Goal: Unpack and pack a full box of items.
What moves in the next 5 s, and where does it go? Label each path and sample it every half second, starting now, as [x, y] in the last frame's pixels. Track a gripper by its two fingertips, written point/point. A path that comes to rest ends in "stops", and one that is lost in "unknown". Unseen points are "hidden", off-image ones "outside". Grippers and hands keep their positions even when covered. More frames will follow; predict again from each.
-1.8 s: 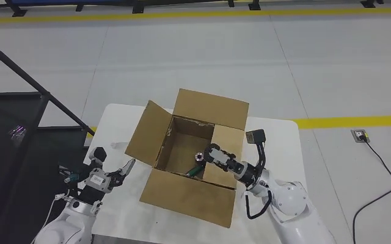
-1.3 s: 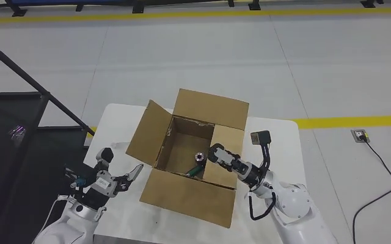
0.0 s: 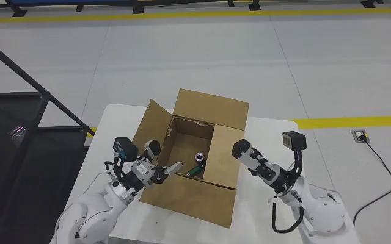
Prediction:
robot's left gripper: [156, 141]/[183, 165] [186, 150]/[205, 165] [200, 154]/[219, 164] [209, 155]/[226, 163] [212, 148]/[227, 160] [227, 146]/[245, 161] [248, 147]/[269, 165] [254, 155]/[277, 172] [258, 147]/[278, 162] [224, 115]/[242, 133] [163, 115]/[179, 136]
robot's right gripper: [241, 157]/[235, 144] [279, 163]/[268, 152] [282, 161]/[271, 152] [284, 159]/[272, 150] [286, 158]/[273, 149] [304, 159]/[287, 149] [330, 160]/[308, 150] [347, 161]/[319, 150] [351, 159]/[326, 143] [295, 153]/[296, 130] [228, 165]/[249, 135]

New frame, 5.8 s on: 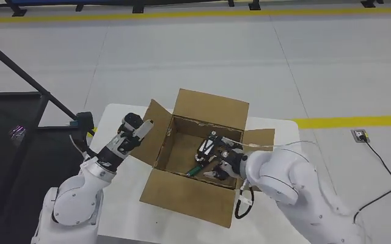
small aerosol can: [225, 158] hidden hidden hidden [238, 149] [265, 151] [291, 163] [289, 170] [287, 173] stops
robot's left gripper: [137, 116]/[152, 123] [131, 120]/[144, 125] stops
robot's right gripper: [204, 177]/[226, 141] [207, 173]/[225, 141] [212, 172]/[230, 145] [218, 162]/[223, 154] [219, 157]/[225, 148] [277, 134]/[289, 128] [288, 162]/[298, 158] [287, 169]/[297, 166] [283, 170]/[292, 168] [278, 171]/[289, 168] [281, 154]/[310, 149]

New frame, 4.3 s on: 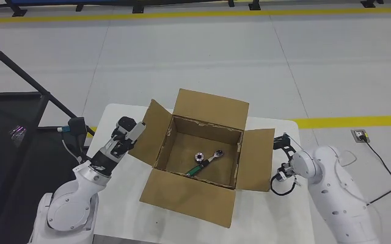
brown cardboard box: [198, 156] [198, 156] [198, 156] [198, 156] [198, 156] [198, 156] [197, 156] [194, 158] [191, 159] stops
silver metal socket: [199, 158] [199, 158] [199, 158] [199, 158] [199, 158] [199, 158] [198, 158] [195, 159] [192, 161] stops
robot's left gripper: [131, 120]/[144, 125] [131, 120]/[144, 125] [130, 120]/[142, 126] [96, 123]/[115, 123] [114, 134]/[137, 135] [136, 133]/[140, 132] [138, 131]/[138, 131] [133, 135]/[133, 135] [127, 139]/[127, 139] [125, 142]/[130, 141] [112, 146]/[132, 142]
robot's right gripper: [280, 171]/[289, 168] [277, 168]/[295, 163] [273, 133]/[311, 120] [205, 141]/[232, 111] [185, 144]/[213, 118] [190, 145]/[217, 120] [192, 152]/[217, 126] [187, 158]/[210, 130] [181, 167]/[203, 142] [179, 171]/[202, 149] [184, 166]/[197, 155]

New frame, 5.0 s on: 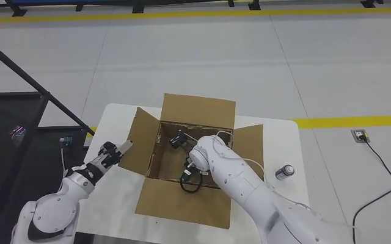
silver metal socket: [191, 161] [188, 158] [186, 151] [231, 149] [285, 160] [284, 176] [283, 189] [283, 191] [284, 192] [284, 195] [283, 199]
robot's right gripper: [184, 166]/[197, 155] [184, 156]/[189, 152] [182, 147]/[187, 143] [226, 143]/[233, 140] [283, 158]/[291, 156] [280, 181]/[287, 180] [281, 187]/[287, 187] [280, 189]/[286, 189] [280, 189]/[286, 188] [282, 195]/[288, 194] [277, 198]/[290, 197]

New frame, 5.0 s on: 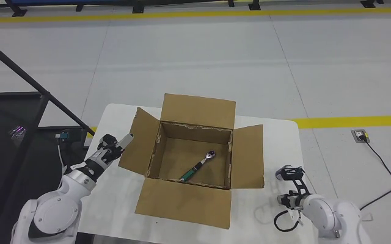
robot's right gripper: [277, 198]/[290, 197] [279, 188]/[303, 187] [252, 157]/[292, 137] [195, 157]/[220, 124] [189, 174]/[204, 142] [188, 175]/[200, 142] [193, 175]/[199, 142] [196, 177]/[200, 148] [195, 173]/[200, 152] [193, 173]/[198, 152] [195, 175]/[197, 159]

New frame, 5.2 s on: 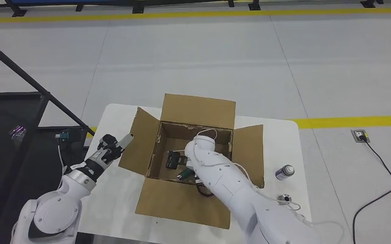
green-handled ratchet wrench: [196, 167] [199, 163] [200, 162] [200, 162] [200, 162] [200, 163] [200, 164] [199, 164] [199, 163] [196, 157] [191, 150]
robot's right gripper: [196, 173]/[198, 161] [198, 168]/[203, 159] [195, 165]/[204, 153] [196, 166]/[205, 149] [198, 169]/[205, 156] [199, 169]/[204, 157] [199, 168]/[202, 162] [200, 172]/[204, 162] [202, 172]/[206, 162] [199, 162]/[199, 161] [189, 153]/[189, 152]

